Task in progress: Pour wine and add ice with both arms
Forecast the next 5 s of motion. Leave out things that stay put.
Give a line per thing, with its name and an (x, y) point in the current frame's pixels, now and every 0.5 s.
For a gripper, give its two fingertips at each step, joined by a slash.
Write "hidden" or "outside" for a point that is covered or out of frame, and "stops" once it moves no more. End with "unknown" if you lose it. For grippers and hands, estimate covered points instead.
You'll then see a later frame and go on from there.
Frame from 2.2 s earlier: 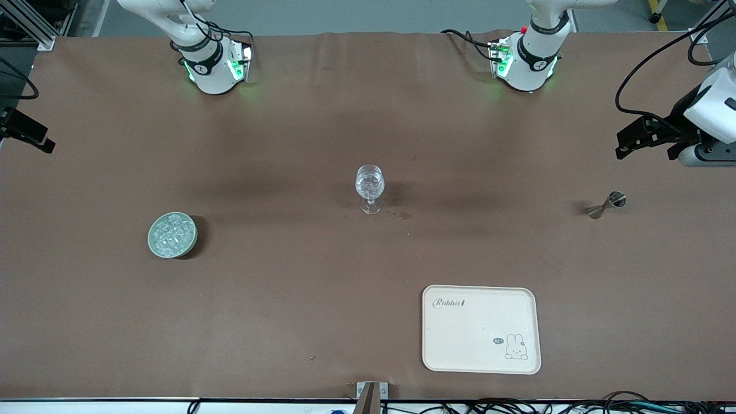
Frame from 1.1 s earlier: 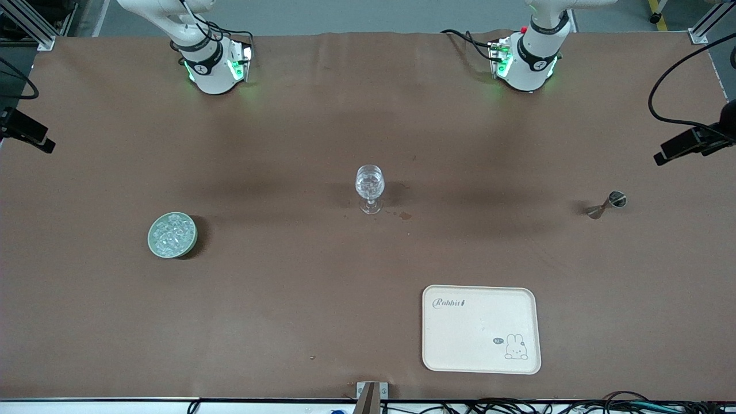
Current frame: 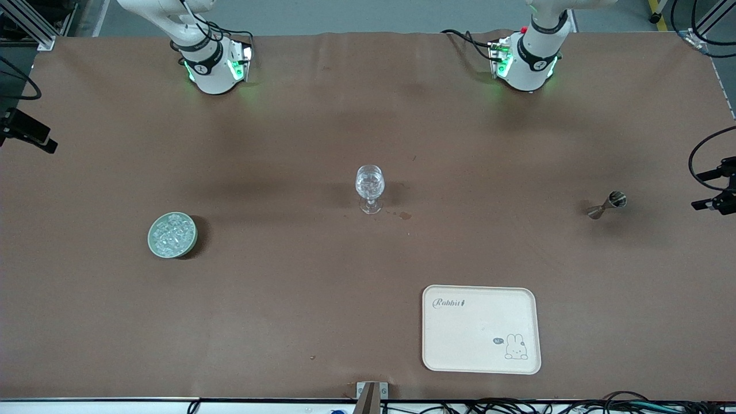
steel jigger: (607, 205) (607, 205) (607, 205) (607, 205) (607, 205) (607, 205) (608, 204) (607, 206) (602, 213) (597, 220) (548, 211)
robot's left gripper: (694, 206)/(698, 180) (677, 214)/(671, 185) (643, 221)/(635, 192) (622, 224)/(614, 196) (608, 217)/(600, 195) (602, 217)/(594, 200) (600, 213)/(596, 203) (608, 205)/(604, 198) (611, 213)/(608, 206) (597, 227)/(594, 218) (535, 216)/(535, 208)
robot's right gripper: (4, 142)/(53, 149) (17, 149)/(65, 154) (90, 193)/(130, 195) (130, 211)/(166, 212) (151, 226)/(183, 226) (152, 233)/(180, 234) (156, 233)/(179, 234) (162, 232)/(183, 232) (165, 235)/(181, 235) (166, 233)/(183, 233) (170, 234)/(179, 234)

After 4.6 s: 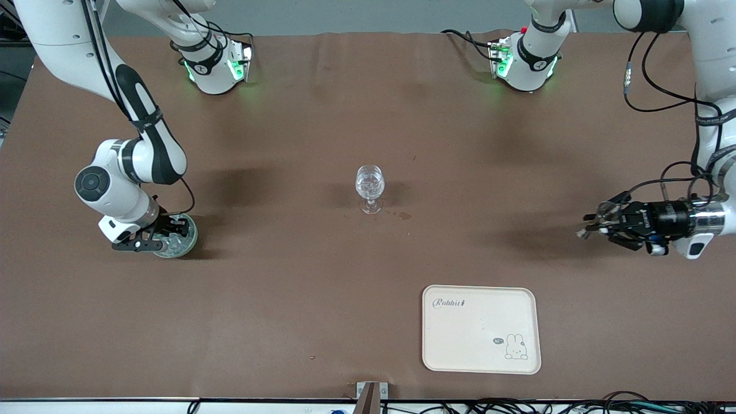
steel jigger: (596, 221) (539, 209) (482, 196) (425, 184) (402, 186) (389, 187) (385, 187) (385, 187) (385, 186) stops
robot's left gripper: (585, 228)/(583, 219) (527, 213)/(528, 205) (468, 200)/(472, 193) (423, 193)/(426, 186) (396, 198)/(399, 191) (388, 194)/(392, 187) (386, 196)/(389, 188) (385, 194)/(389, 187) (387, 194)/(391, 187) (387, 191)/(391, 185) (381, 185)/(384, 178)
robot's right gripper: (166, 233)/(183, 233) (171, 234)/(179, 234) (169, 231)/(178, 231) (156, 232)/(165, 233) (113, 227)/(123, 227) (51, 189)/(64, 189) (34, 154)/(47, 155) stops

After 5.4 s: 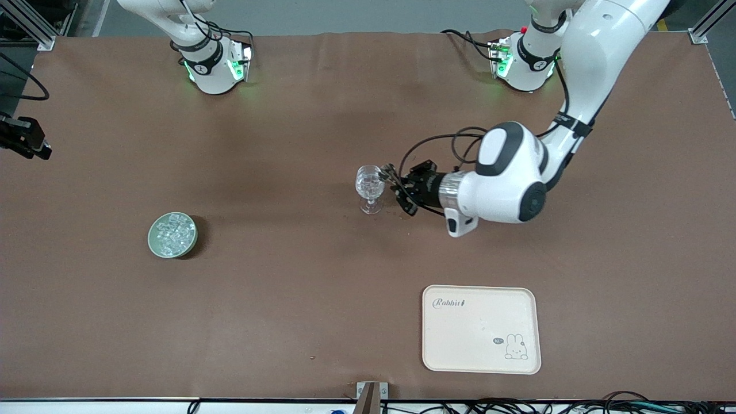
steel jigger: (389, 182) (429, 206) (462, 248) (494, 294) (503, 312) (503, 319) (503, 319) (504, 318) (504, 319) stops
robot's left gripper: (393, 188)/(396, 181) (431, 212)/(433, 203) (460, 258)/(461, 249) (494, 300)/(492, 291) (499, 326)/(495, 317) (500, 330)/(496, 322) (495, 329)/(491, 321) (498, 330)/(494, 322) (499, 331)/(493, 322) (517, 340)/(498, 310) (530, 322)/(516, 290)
robot's right gripper: (35, 154)/(48, 155) (111, 151)/(124, 152) (234, 159)/(246, 161) (321, 172)/(331, 174) (355, 168)/(365, 171) (368, 170)/(377, 173) (367, 172)/(375, 175) (365, 173)/(374, 176) (365, 173)/(374, 176) (361, 170)/(379, 176) (343, 176)/(376, 188)

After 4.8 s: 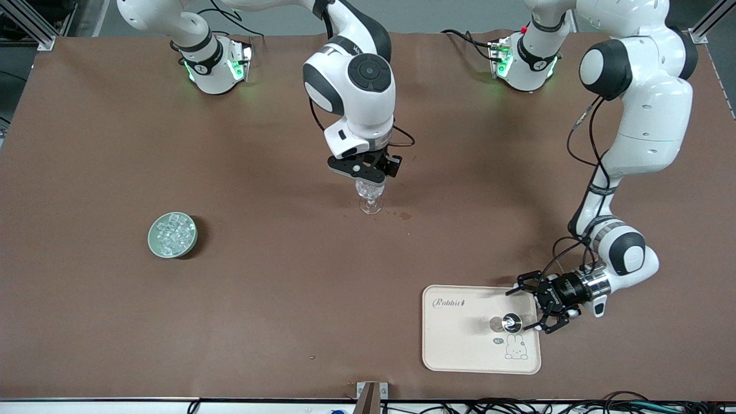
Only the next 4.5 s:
robot's left gripper: (524, 329)/(507, 297) (536, 315)/(525, 282) (559, 297)/(557, 264) (584, 269)/(594, 239) (596, 243)/(623, 227) (607, 219)/(647, 213) (600, 189)/(645, 187) (606, 170)/(650, 168) (602, 171)/(647, 170) (594, 176)/(639, 176)
robot's right gripper: (358, 170)/(382, 178) (281, 184)/(318, 201) (106, 182)/(149, 201) outside/(36, 154) outside/(37, 159) outside/(38, 159) outside/(43, 158) stops

